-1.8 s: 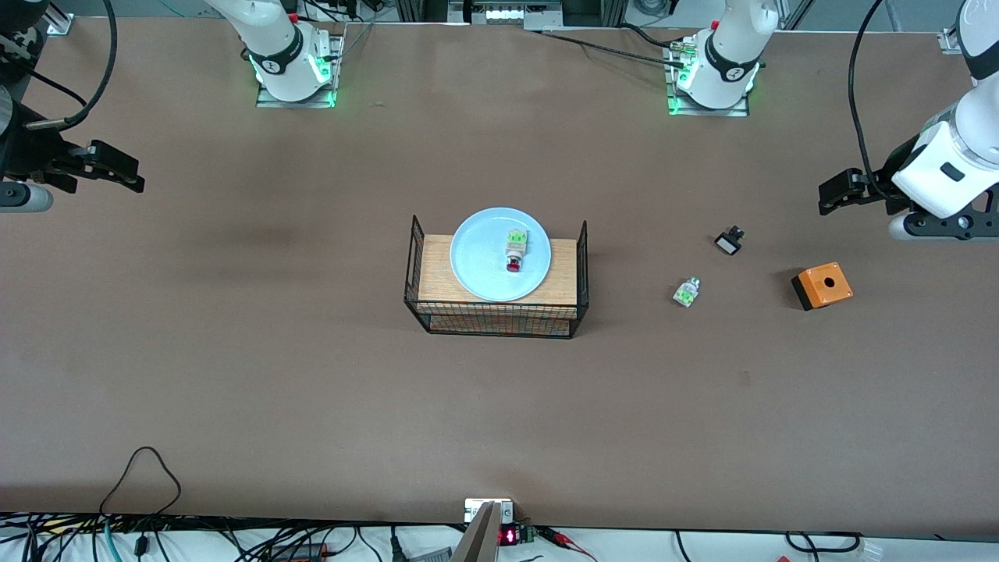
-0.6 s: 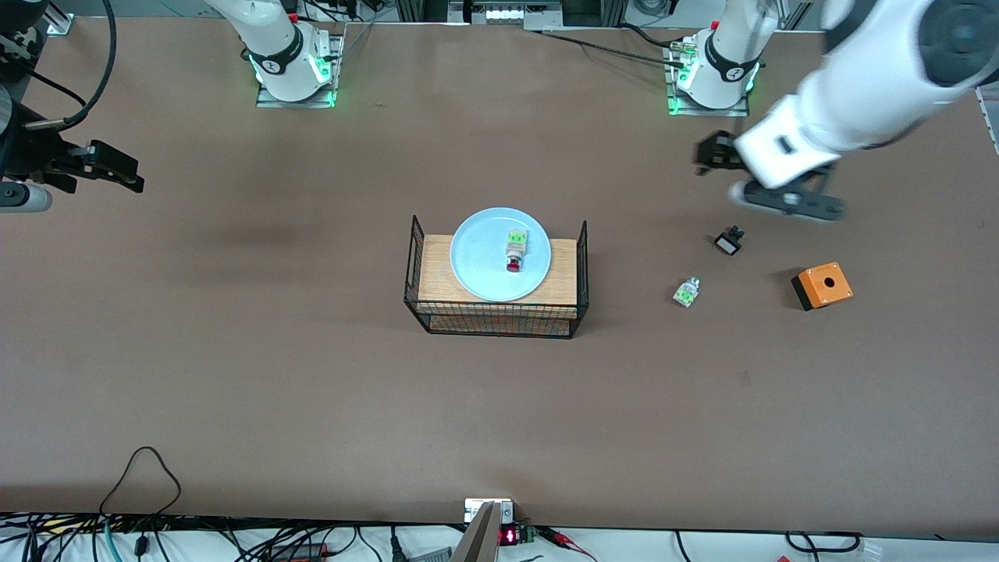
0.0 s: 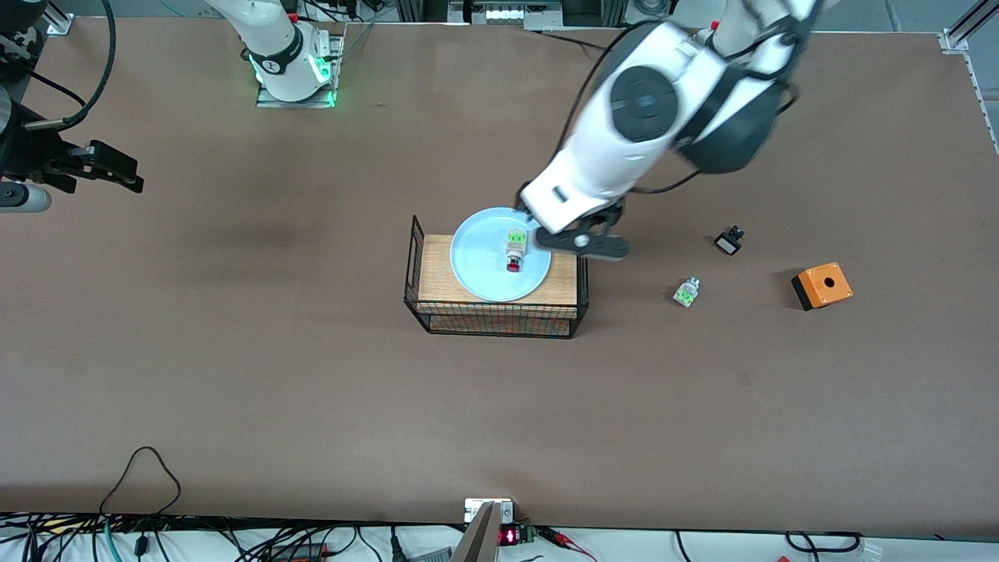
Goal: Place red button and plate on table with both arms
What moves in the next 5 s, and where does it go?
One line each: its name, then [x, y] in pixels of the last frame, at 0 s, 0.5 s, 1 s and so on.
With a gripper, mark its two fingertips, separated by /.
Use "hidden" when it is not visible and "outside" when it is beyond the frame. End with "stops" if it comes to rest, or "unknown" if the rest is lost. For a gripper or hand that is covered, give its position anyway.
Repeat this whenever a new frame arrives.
red button with green-white body: [517, 250] hidden hidden hidden hidden hidden [746, 265] hidden hidden [752, 304] [752, 304]
robot's left gripper: [529, 217]/[582, 225] [496, 255]/[545, 260] [488, 244]/[534, 251] [500, 245]/[521, 248] [520, 236]/[542, 238] [654, 235]/[679, 238] [747, 271]/[769, 277] [748, 285]/[767, 291] [742, 300]/[759, 306] [739, 298]/[779, 311] [788, 273]/[841, 286]
robot's right gripper: [76, 187]/[138, 187] [77, 188]/[139, 188] [77, 188]/[139, 187] [77, 187]/[139, 187] [77, 187]/[139, 187] [84, 187]/[146, 186] [187, 173]/[242, 185] [331, 178]/[380, 201] [410, 194]/[447, 227] [436, 207]/[465, 244] [451, 217]/[477, 254]

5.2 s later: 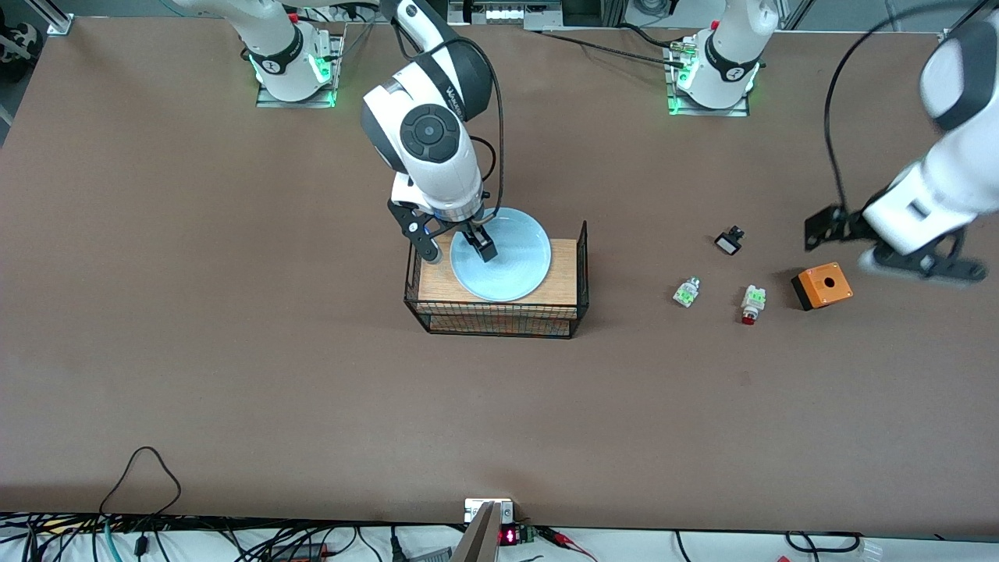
light blue plate: [499, 254] [501, 255] [503, 259] [504, 264] [486, 233] [444, 212] [346, 224] [264, 246] [273, 257] stops
robot's left gripper: [809, 245]/[867, 254] [845, 210]/[905, 211] [838, 202]/[898, 204] stops
robot's right gripper: [457, 217]/[483, 253] [460, 223]/[480, 251] [464, 230]/[475, 245] [471, 234]/[472, 236] [460, 216]/[461, 217] [413, 157]/[414, 158] [273, 212]/[274, 213] [208, 234]/[209, 235] [224, 252]/[225, 252] [220, 257]/[225, 257] [188, 256]/[224, 258]

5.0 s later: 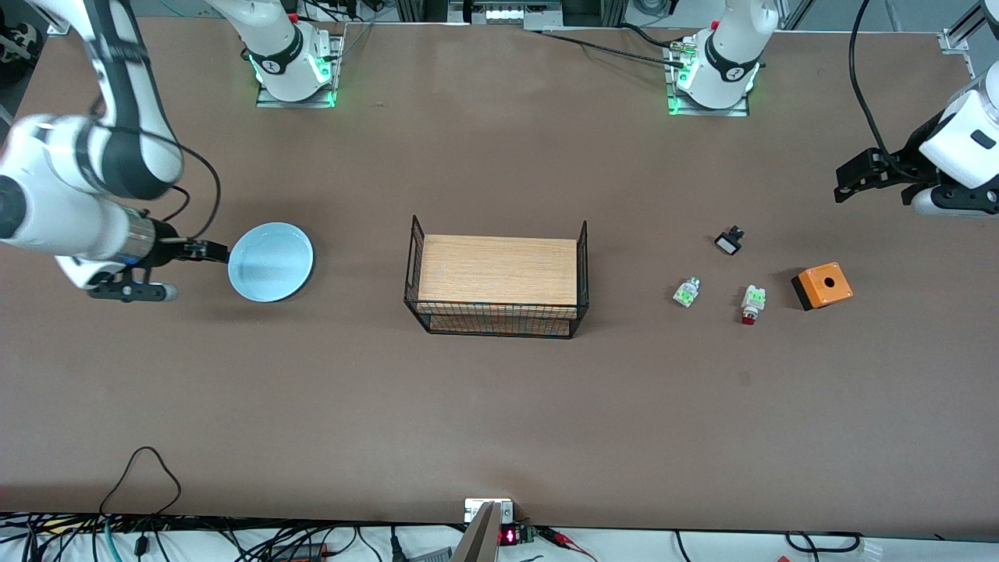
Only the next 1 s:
robot's right gripper: [186, 256]/[224, 258] [125, 230]/[182, 229] [64, 197]/[128, 199]

